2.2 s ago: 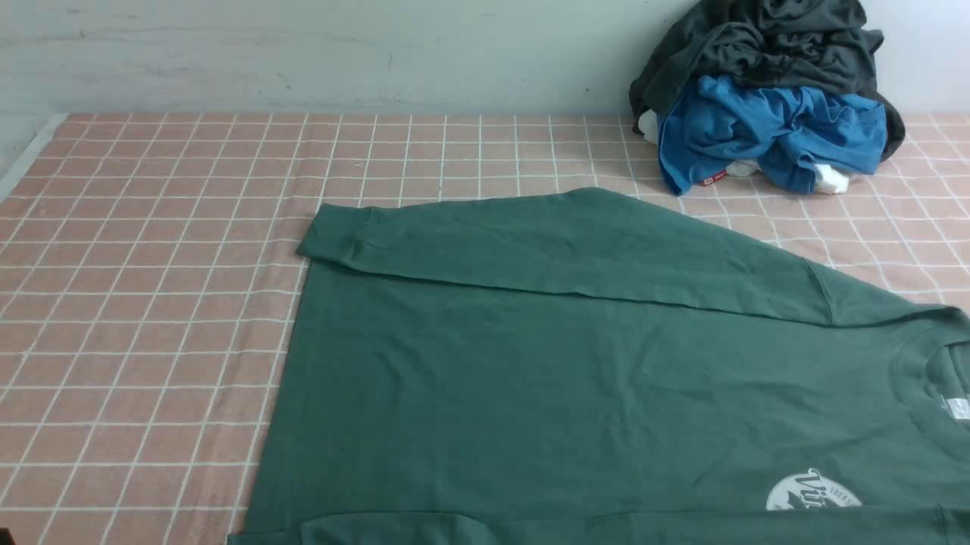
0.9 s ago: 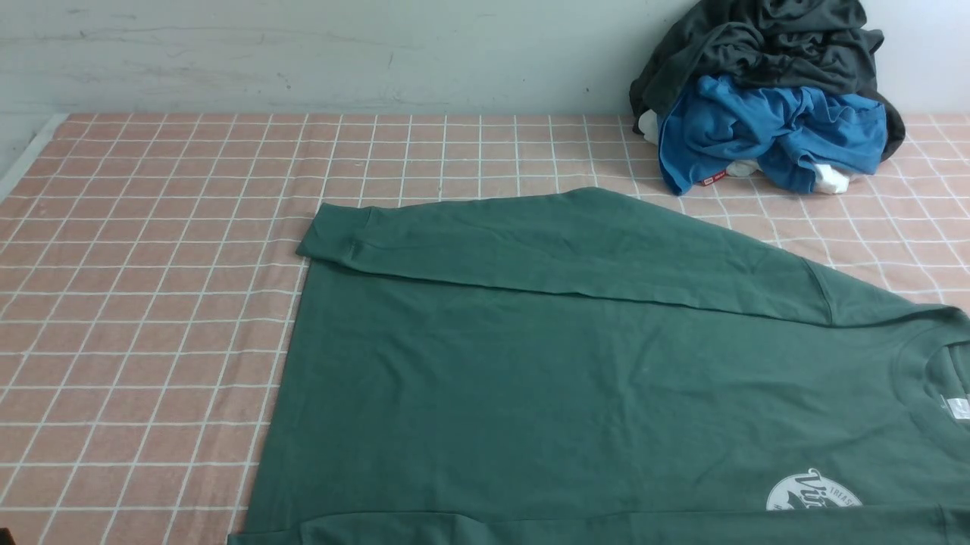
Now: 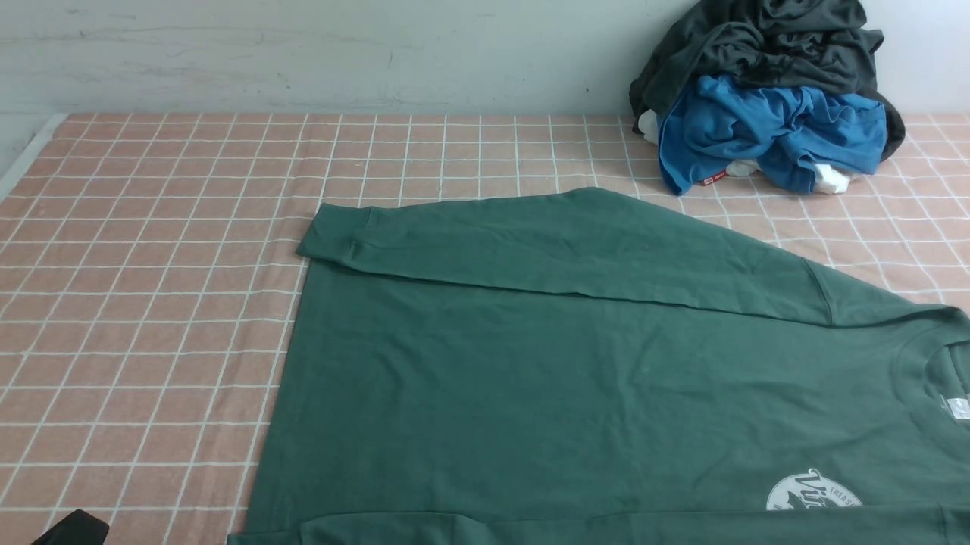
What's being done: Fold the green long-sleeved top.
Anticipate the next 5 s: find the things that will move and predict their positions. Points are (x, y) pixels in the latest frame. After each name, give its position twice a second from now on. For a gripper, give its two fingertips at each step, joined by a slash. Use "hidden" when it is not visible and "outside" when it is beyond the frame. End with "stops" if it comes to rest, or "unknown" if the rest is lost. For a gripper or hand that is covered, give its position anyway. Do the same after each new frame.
left gripper: outside outside outside outside outside outside (374, 408)/(377, 397) (374, 358)/(353, 334) (374, 308)/(329, 270) (359, 283)/(333, 260) (348, 270)/(340, 261)

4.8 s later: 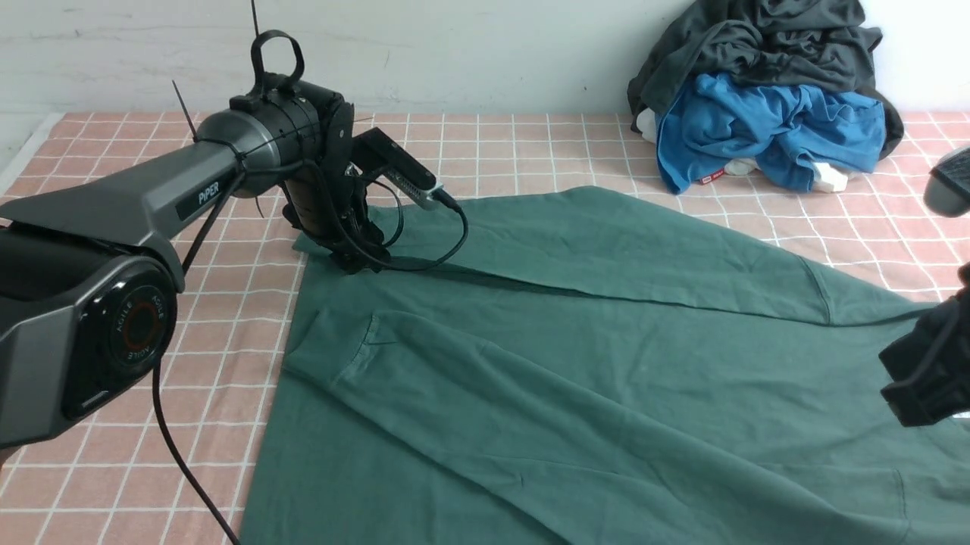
green long-sleeved top: (600, 391) (600, 391) (600, 393) (597, 403) (596, 407) (596, 408) (596, 409) (595, 409) (583, 414) (574, 418) (573, 418)
left gripper: (349, 272)/(339, 262) (348, 267)/(341, 261) (339, 283)/(332, 278) (303, 324)/(294, 319) (289, 421)/(280, 416) outside outside outside outside outside outside

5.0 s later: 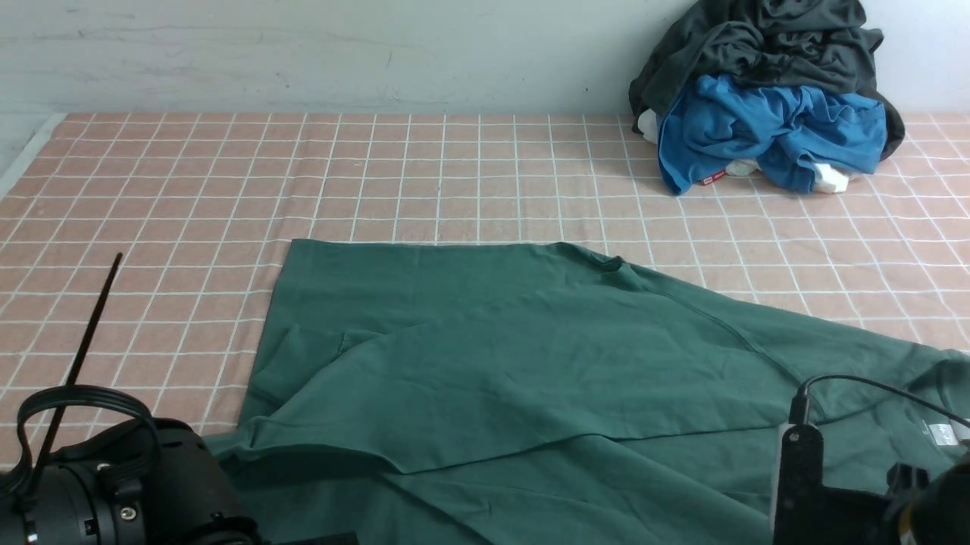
green long-sleeved top: (573, 418) (573, 415) (573, 378) (573, 340) (576, 327) (581, 330) (594, 329) (619, 324) (645, 319) (572, 325) (522, 332)
left gripper: outside outside outside (303, 236)/(294, 235) (308, 265)/(299, 264) (316, 313)/(307, 313) (309, 314)/(300, 314) (280, 245)/(271, 244) (250, 176)/(241, 175) (196, 98)/(186, 95) outside
right gripper: outside outside outside (732, 244)/(744, 253) (779, 271)/(804, 278) (857, 315)/(903, 321) (909, 316)/(961, 321) (925, 250)/(958, 257) (940, 184)/(955, 194) (713, 147)/(722, 156) (434, 287)/(445, 295)

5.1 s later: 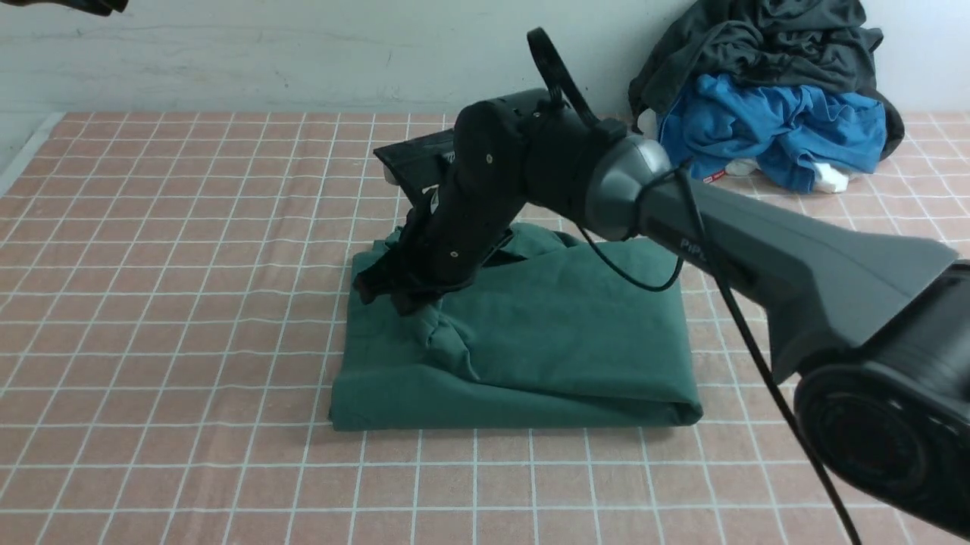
left gripper: outside (252, 109)/(242, 106) (396, 311)/(387, 310) (347, 282)/(338, 281) (209, 111)/(200, 107) outside outside outside outside outside outside
right gripper: (397, 306)/(408, 313) (480, 157)/(500, 180) (634, 285)/(641, 281) (648, 255)/(655, 254) (729, 153)/(738, 163) outside outside outside outside outside outside

